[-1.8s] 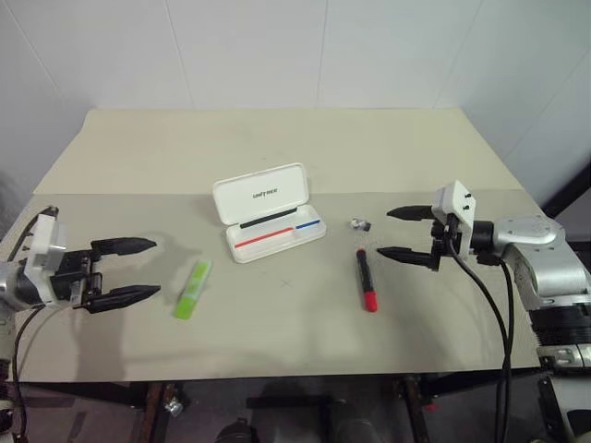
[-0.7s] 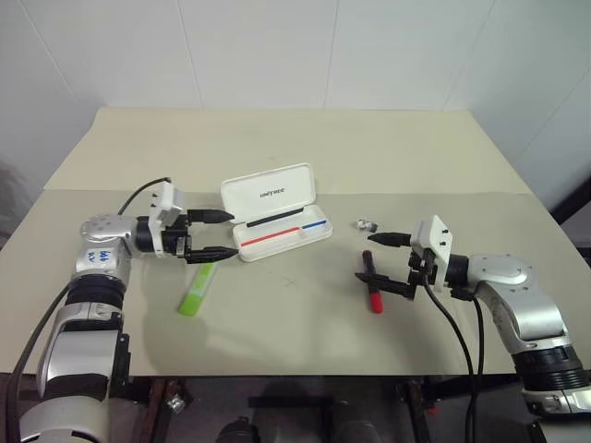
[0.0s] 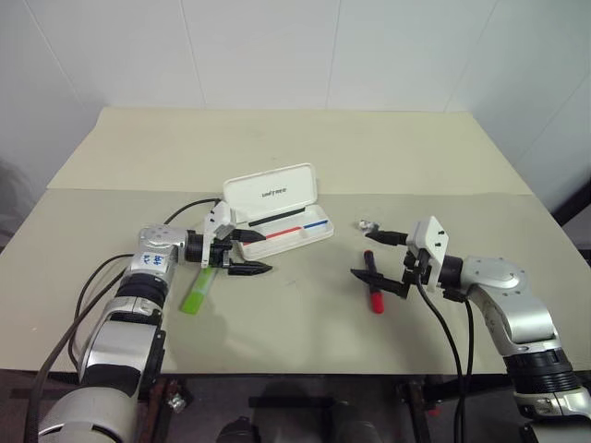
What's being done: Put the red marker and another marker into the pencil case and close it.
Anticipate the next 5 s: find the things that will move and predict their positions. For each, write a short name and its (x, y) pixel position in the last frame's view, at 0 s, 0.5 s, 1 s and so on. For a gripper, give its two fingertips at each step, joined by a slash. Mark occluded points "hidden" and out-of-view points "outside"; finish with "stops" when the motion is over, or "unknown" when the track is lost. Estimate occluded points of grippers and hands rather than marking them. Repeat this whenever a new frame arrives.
white pencil case: (279, 212) (279, 212) (281, 212) (279, 217) (282, 231) (289, 245) (294, 256) stops
left gripper: (266, 238)/(272, 268) (274, 244)/(278, 272) (273, 247)/(276, 262) (264, 253)/(267, 260) (264, 268)/(266, 278) (269, 283)/(270, 298) (273, 293)/(273, 318) (272, 285)/(273, 330) (264, 278)/(269, 324) (246, 263)/(255, 312) (235, 269)/(244, 319)
right gripper: (365, 234)/(350, 270) (373, 232)/(363, 270) (378, 227)/(369, 267) (392, 225)/(385, 264) (400, 232)/(399, 274) (398, 231)/(395, 273) (396, 230)/(392, 272) (392, 234)/(385, 275) (389, 246)/(373, 281) (387, 262)/(366, 286) (381, 264)/(365, 281)

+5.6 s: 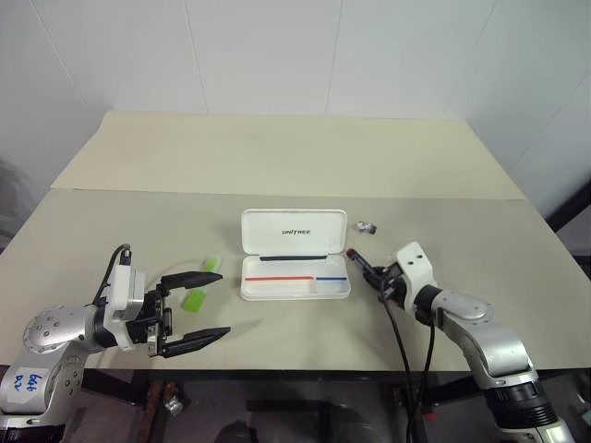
red and black marker: (372, 273) (359, 255) (340, 235) (309, 258) (293, 265) stops
green highlighter: (201, 283) (199, 285) (196, 287) (194, 289) (191, 290) (191, 290) (191, 290) (192, 290) (193, 289) (194, 288) (199, 269)
left gripper: (223, 276)/(231, 329) (215, 270)/(225, 322) (206, 264)/(218, 314) (176, 270)/(189, 319) (172, 272)/(187, 321) (174, 272)/(190, 320) (178, 261)/(202, 300) (181, 250)/(218, 267) (179, 262)/(220, 275) (178, 274)/(221, 282) (193, 263)/(218, 269)
right gripper: (373, 268)/(364, 274) (357, 250)/(350, 259) (335, 229)/(332, 242) (306, 252)/(306, 264) (291, 258)/(291, 270) (281, 243)/(285, 279) (294, 229)/(296, 273) (338, 217)/(337, 261) (357, 222)/(356, 266) (376, 228)/(376, 271) (380, 228)/(380, 271)

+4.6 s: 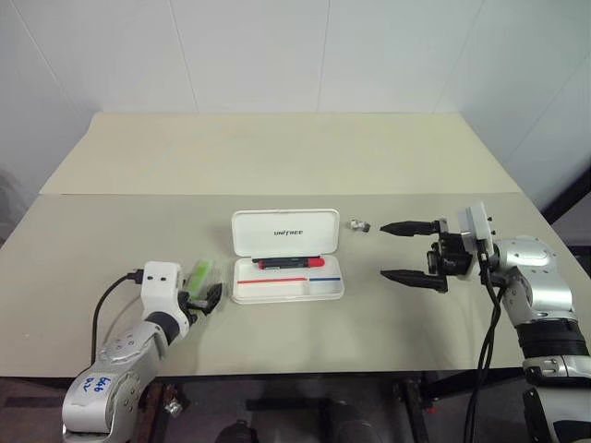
green highlighter: (194, 288) (201, 264) (209, 237) (245, 255) (279, 269) (282, 279) (284, 286) (282, 286) (278, 287) (272, 288) (266, 290)
left gripper: (177, 277)/(222, 283) (195, 258)/(218, 264) (206, 231)/(223, 242) (245, 245)/(256, 262) (277, 259)/(284, 278) (283, 270)/(286, 287) (287, 273)/(290, 293) (285, 263)/(291, 295) (277, 248)/(283, 291) (246, 246)/(253, 292) (214, 244)/(224, 294)
right gripper: (380, 229)/(380, 272) (380, 227)/(380, 270) (380, 225)/(381, 268) (377, 232)/(377, 275) (372, 244)/(371, 287) (372, 249)/(370, 293) (372, 247)/(368, 291) (371, 243)/(365, 286) (369, 229)/(357, 267) (361, 222)/(346, 252) (353, 214)/(335, 238)

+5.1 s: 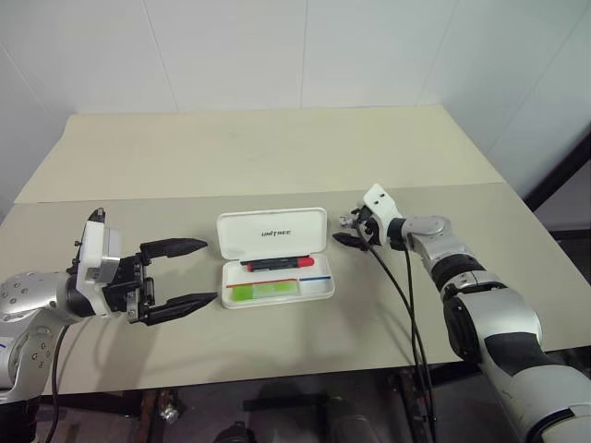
white pencil case: (275, 258) (277, 257) (277, 257) (272, 258) (278, 257) (280, 257) (281, 257) (285, 257) (287, 257) stops
red and black marker: (281, 264) (282, 263) (282, 263) (278, 264) (283, 264) (285, 264) (287, 264) (290, 264) (292, 264) stops
green highlighter: (265, 290) (267, 288) (267, 288) (262, 290) (268, 289) (270, 289) (271, 289) (274, 288) stops
small silver and black sharpener: (349, 221) (348, 224) (351, 218) (328, 155) (329, 257) (327, 285) (324, 286) (327, 287) (330, 288) stops
left gripper: (208, 244)/(218, 294) (206, 243)/(219, 293) (206, 243)/(217, 293) (209, 247)/(219, 299) (189, 270)/(197, 317) (178, 275)/(182, 323) (171, 265)/(176, 313) (165, 246)/(172, 294) (161, 230)/(170, 276) (165, 223)/(173, 257) (190, 226)/(191, 230)
right gripper: (351, 212)/(332, 235) (349, 218)/(334, 234) (353, 213)/(344, 222) (327, 152)/(322, 162) (330, 251)/(330, 262) (326, 275)/(328, 289) (322, 272)/(324, 292) (328, 255)/(331, 288) (335, 242)/(338, 286) (342, 243)/(346, 286) (347, 237)/(347, 279)

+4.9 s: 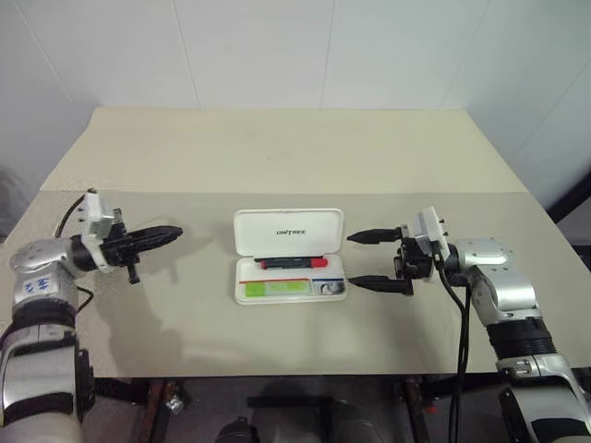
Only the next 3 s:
white pencil case: (290, 256) (294, 256) (294, 265) (295, 276) stops
left gripper: (182, 229)/(183, 233) (221, 214)/(222, 218) (250, 229)/(250, 233) (274, 248)/(274, 252) (283, 264)/(281, 268) (281, 264)/(280, 268) (266, 255)/(266, 258)
right gripper: (346, 238)/(347, 280) (348, 234)/(346, 274) (362, 232)/(361, 272) (380, 230)/(379, 269) (381, 214)/(380, 254) (379, 215)/(377, 255) (377, 211)/(374, 250)

